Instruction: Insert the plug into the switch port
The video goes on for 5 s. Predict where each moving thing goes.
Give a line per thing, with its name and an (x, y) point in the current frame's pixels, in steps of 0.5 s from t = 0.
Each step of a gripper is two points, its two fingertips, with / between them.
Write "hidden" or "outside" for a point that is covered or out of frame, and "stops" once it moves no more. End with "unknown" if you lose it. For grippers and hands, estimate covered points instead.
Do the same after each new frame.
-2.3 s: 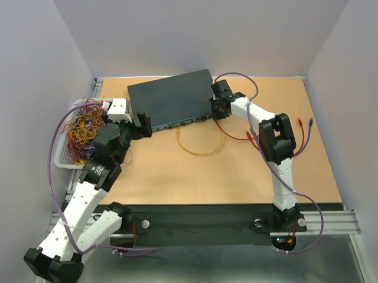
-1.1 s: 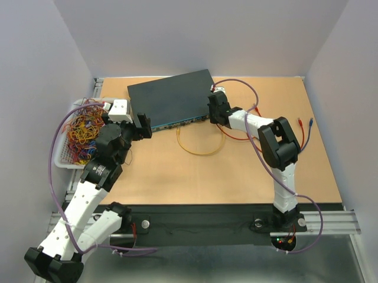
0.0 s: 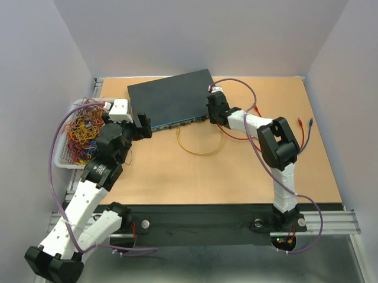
blue network cable: (286, 143) (286, 143) (286, 143) (286, 143) (286, 143) (286, 143) (286, 145) (285, 151) (281, 155) (249, 146) (228, 145)
red network cable: (243, 128) (242, 126) (242, 126) (242, 126) (242, 126) (242, 126) (243, 126) (244, 126) (243, 120) (227, 115) (237, 121)
robot's left gripper: (127, 118)/(148, 118) (127, 118)/(149, 118) (127, 118)/(149, 119) (128, 118)/(149, 119) (133, 119)/(154, 120) (137, 120)/(157, 122) (139, 120)/(159, 122) (139, 120)/(159, 122) (140, 120)/(159, 122) (148, 113)/(167, 117) (175, 109)/(186, 119)
robot's right gripper: (215, 115)/(216, 115) (216, 115)/(216, 115) (220, 99)/(225, 98) (238, 74)/(247, 75) (264, 114)/(272, 116) (257, 136)/(264, 139) (257, 140)/(264, 142) (258, 140)/(258, 140) (257, 131)/(257, 131) (226, 128)/(226, 128) (212, 133)/(212, 133)

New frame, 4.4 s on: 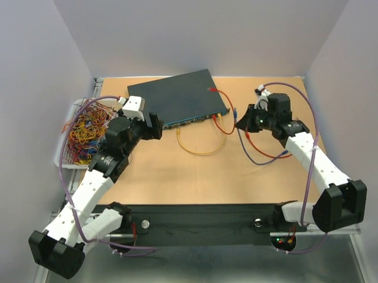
blue network cable: (255, 147) (233, 146) (215, 146) (213, 146) (212, 146) (209, 145) (206, 144) (205, 144) (203, 143) (200, 142) (198, 141)
red network cable: (224, 113) (235, 119) (239, 123) stops
robot's left gripper: (144, 118)/(163, 121) (169, 106)/(182, 115) (181, 111)/(189, 120) (184, 113)/(190, 121) (190, 119)/(194, 123) (191, 120)/(193, 122) (191, 121)/(192, 123) (191, 122)/(192, 123) (182, 114)/(183, 114) (179, 115)/(181, 115) (177, 115)/(179, 114)
robot's right gripper: (235, 125)/(235, 125) (216, 130)/(216, 130) (205, 140)/(205, 140) (202, 141)/(202, 141) (200, 140)/(200, 140) (200, 141)/(200, 140) (197, 133)/(197, 128) (194, 130)/(194, 126) (186, 131)/(187, 125) (174, 136)/(179, 131) (183, 125)/(189, 120)

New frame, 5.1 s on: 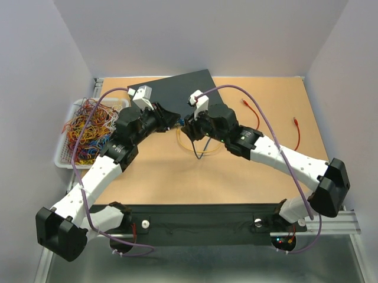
blue network cable: (198, 140) (196, 140) (195, 148) (187, 163) (185, 163) (181, 159) (178, 157) (176, 158) (175, 158) (175, 158) (178, 156)
robot's left gripper: (177, 115)/(179, 115) (172, 115)/(183, 115) (174, 110)/(185, 117) (183, 113)/(190, 122) (188, 115)/(193, 121) (192, 119)/(192, 119) (184, 114)/(184, 114) (181, 112)/(181, 112) stops
robot's right gripper: (181, 128)/(187, 123) (182, 129)/(182, 129) (193, 133)/(193, 133) (191, 137)/(191, 137) (187, 141)/(187, 141) (186, 138)/(185, 135) (177, 128)/(181, 122) (181, 131)/(186, 127) (182, 128)/(187, 124) (181, 124)/(186, 121) (182, 122)/(182, 122)

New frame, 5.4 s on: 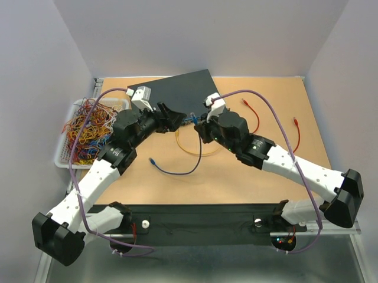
blue network cable: (182, 155) (193, 159) (191, 152) (190, 150) (189, 148) stops
robot's left gripper: (171, 114)/(185, 114) (141, 107)/(160, 108) (141, 113)/(159, 114) (141, 113)/(159, 115) (140, 114)/(158, 115) (140, 113)/(158, 115) (139, 113)/(157, 115) stops
robot's right gripper: (195, 125)/(195, 125) (212, 134)/(212, 134) (212, 129)/(212, 129) (212, 126)/(212, 126) (213, 128)/(213, 128) (213, 129)/(213, 129) (211, 127)/(211, 127) stops

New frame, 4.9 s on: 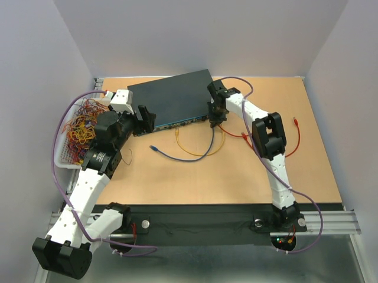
robot's right gripper: (213, 126)/(213, 126) (214, 124)/(214, 124) (214, 124)/(214, 124) (213, 124)/(213, 124) (213, 124)/(213, 124) (209, 124)/(214, 124) (208, 124)/(214, 124) (209, 123)/(215, 123) (210, 123)/(216, 122) (214, 120)/(216, 119) (224, 120)/(226, 120)

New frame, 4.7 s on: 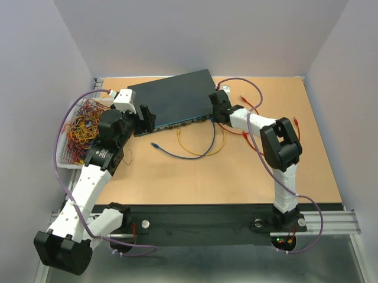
robot's right gripper: (219, 116)/(222, 116) (219, 121)/(221, 121) (215, 124)/(218, 124) (214, 130)/(217, 129) (215, 129)/(215, 129) (215, 128)/(215, 128) (208, 123)/(215, 122) (215, 116)/(227, 116) (250, 133)/(258, 135) (245, 140)/(252, 141) (245, 136)/(245, 136)

